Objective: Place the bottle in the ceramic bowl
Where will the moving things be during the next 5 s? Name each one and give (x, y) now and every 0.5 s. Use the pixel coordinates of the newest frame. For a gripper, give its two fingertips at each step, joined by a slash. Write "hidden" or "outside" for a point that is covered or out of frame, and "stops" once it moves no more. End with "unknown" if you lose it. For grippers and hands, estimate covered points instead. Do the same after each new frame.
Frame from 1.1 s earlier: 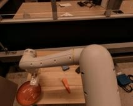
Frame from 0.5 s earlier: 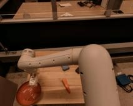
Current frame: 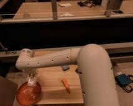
white labeled bottle: (32, 78) (31, 79) (31, 80) (31, 80) (31, 80) (31, 80) (29, 81) (29, 81) (29, 82) (30, 82) (29, 84)
robot's right gripper: (31, 74)/(30, 74) (30, 75)/(29, 75) (31, 75)/(28, 75) (32, 75)/(26, 76) (32, 75)/(26, 76) (33, 75)/(25, 76) (34, 75)/(25, 76) (32, 76)/(26, 76) (32, 76)/(26, 77) (36, 75)/(21, 77) (36, 76)/(23, 77)

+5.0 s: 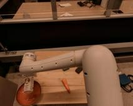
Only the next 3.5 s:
white labeled bottle: (29, 84) (27, 92) (29, 91) (29, 91) (29, 91) (29, 91) stops

